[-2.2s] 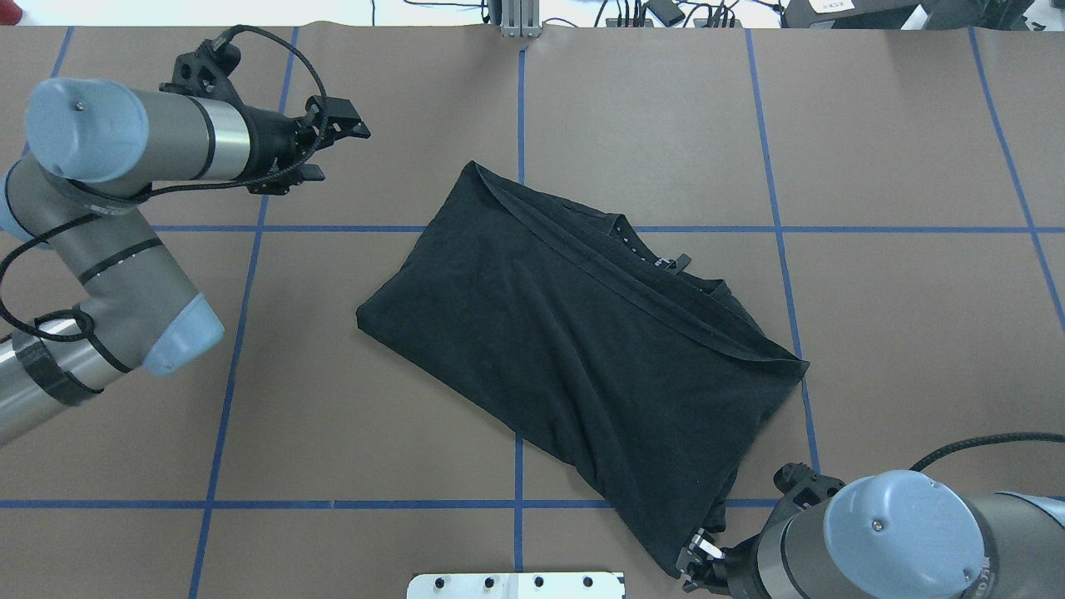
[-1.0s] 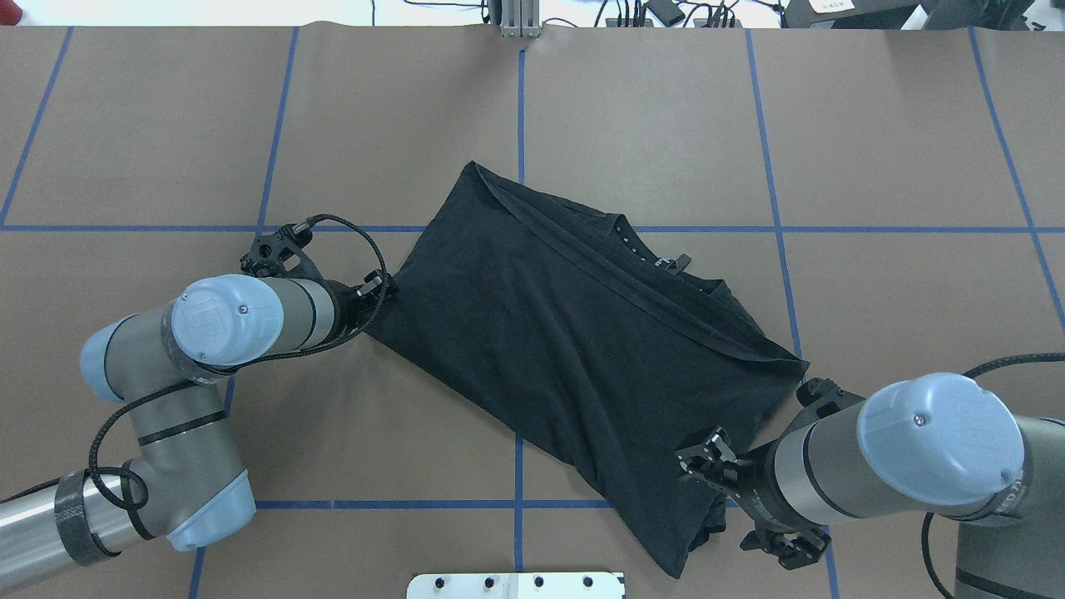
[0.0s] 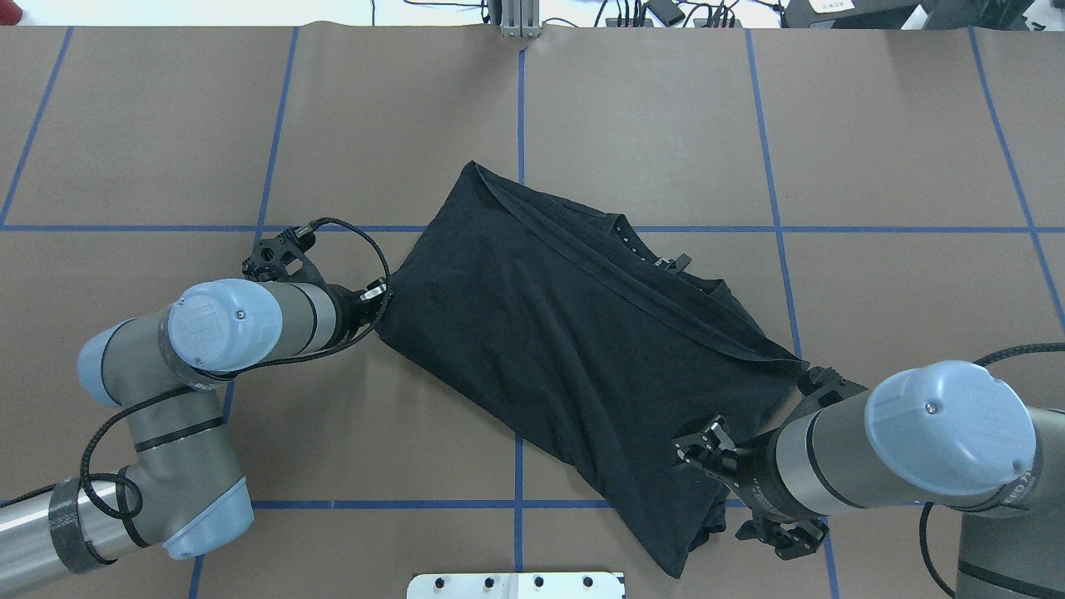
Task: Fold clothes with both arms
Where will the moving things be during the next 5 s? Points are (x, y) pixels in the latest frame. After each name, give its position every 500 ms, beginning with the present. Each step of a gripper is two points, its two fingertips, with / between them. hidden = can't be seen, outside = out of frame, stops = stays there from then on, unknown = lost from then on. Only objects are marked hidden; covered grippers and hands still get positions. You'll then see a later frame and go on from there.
black t-shirt: (589, 346) (551, 323) (530, 283) (519, 265) (513, 257) stops
robot's left gripper: (379, 310)/(379, 310) (344, 225)/(345, 224) (405, 106)/(405, 105) (420, 52)/(429, 48) (383, 72)/(430, 50) (368, 90)/(417, 66) (368, 94)/(416, 67) (367, 96)/(414, 69) (364, 100)/(411, 72) stops
robot's right gripper: (681, 467)/(739, 529) (683, 454)/(741, 518) (691, 425)/(747, 492) (687, 396)/(740, 463) (640, 377)/(684, 440) (607, 374)/(639, 428) (605, 369)/(641, 417) (602, 358)/(635, 401) (602, 354)/(631, 391) (604, 364)/(612, 375) (606, 364)/(608, 366)

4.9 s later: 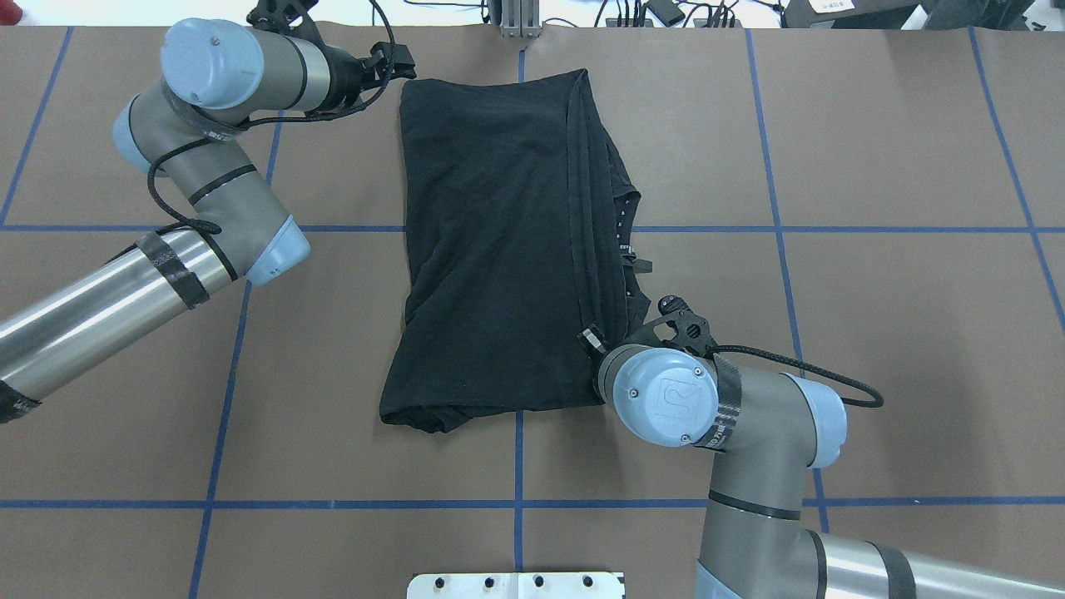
black t-shirt: (511, 255) (524, 266) (536, 278) (543, 285) (544, 286) (544, 286) (544, 286) (544, 286) (544, 286) (548, 292) (563, 317)
robot's left gripper: (363, 104)/(409, 75) (347, 197)/(388, 162) (377, 362)/(414, 317) (397, 438)/(434, 398) (407, 473)/(442, 437) (412, 479)/(444, 446) (416, 469)/(445, 439) (417, 463)/(446, 431) (420, 461)/(446, 433) (438, 443)/(439, 442) (424, 446)/(425, 444)
robot's right gripper: (605, 364)/(607, 367) (623, 368)/(625, 370) (642, 385)/(644, 387) (646, 392)/(648, 394) (646, 393)/(648, 396) (647, 393)/(649, 396) (647, 394)/(649, 396) (647, 393)/(649, 396) (647, 393)/(649, 395) (647, 393)/(649, 396) (671, 440)/(673, 443)

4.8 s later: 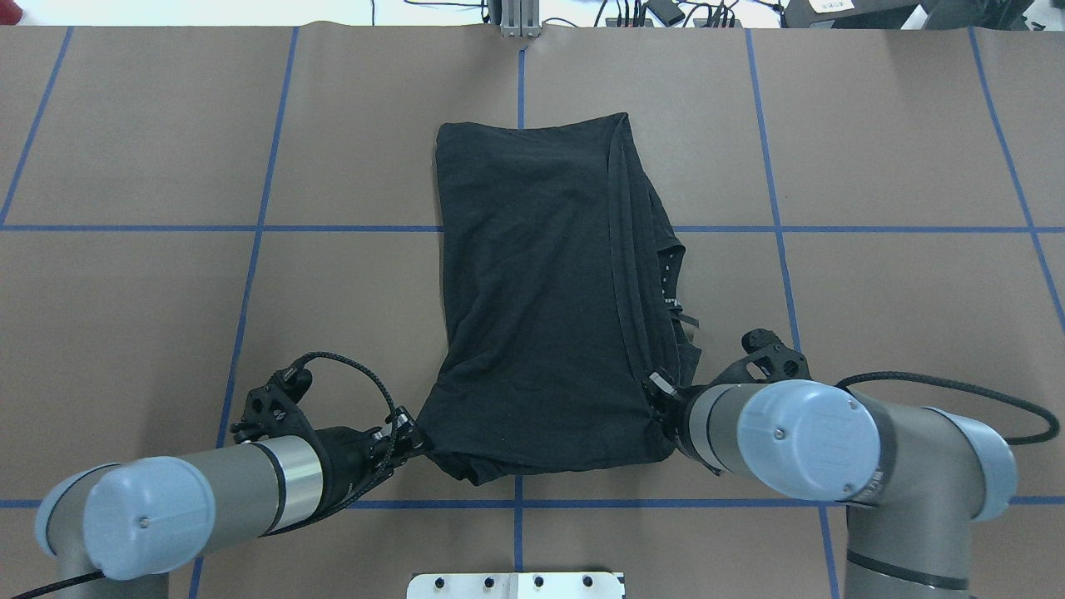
black t-shirt: (557, 306) (570, 333) (576, 287) (575, 281) (570, 264) stops
robot's left gripper: (430, 441)/(431, 439) (424, 430)/(425, 428) (450, 275)/(451, 273) (447, 175)/(449, 174) (414, 134)/(440, 108) (403, 122)/(445, 81) (399, 116)/(441, 77) (376, 119)/(413, 82) (350, 129)/(392, 85) (337, 135)/(378, 90) (327, 141)/(368, 97)
robot's right gripper: (659, 413)/(661, 416) (679, 459)/(682, 462) (700, 343)/(703, 347) (670, 225)/(672, 228) (636, 127)/(662, 153) (625, 113)/(668, 154) (620, 200)/(669, 241) (614, 277)/(629, 287) (612, 270)/(612, 270) (621, 235)/(621, 235) (631, 182)/(631, 182)

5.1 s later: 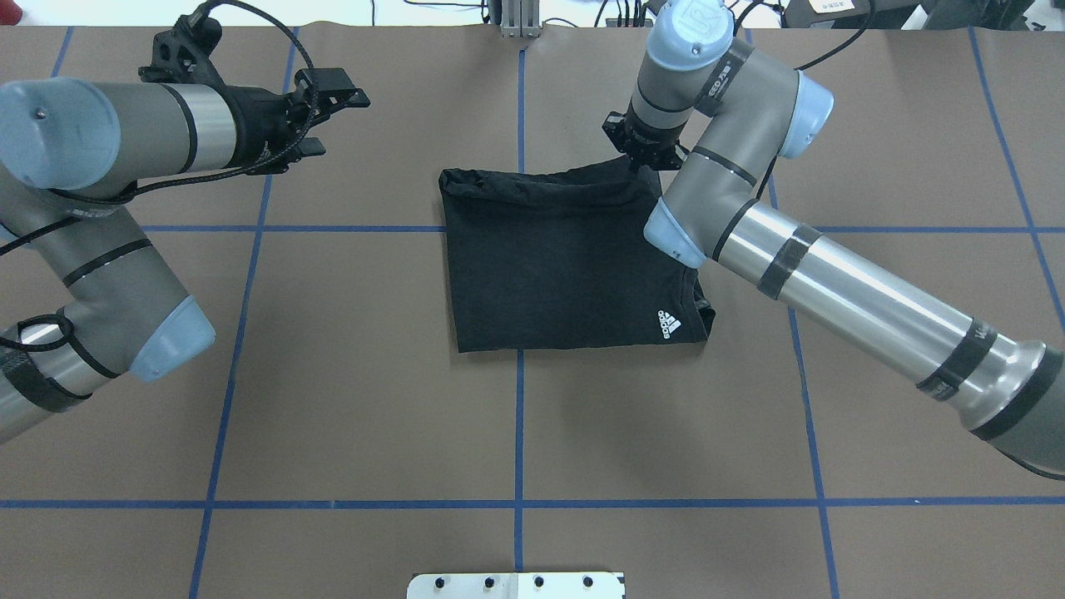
robot's left gripper: (324, 143)/(365, 99) (321, 146)/(362, 103) (299, 151)/(347, 122) (177, 159)/(235, 162) outside/(39, 210) outside outside outside outside outside outside
robot's right gripper: (636, 170)/(636, 170) (661, 108)/(661, 108) (735, 97)/(737, 98) (882, 113)/(926, 129) (1059, 169)/outside outside outside outside outside outside outside

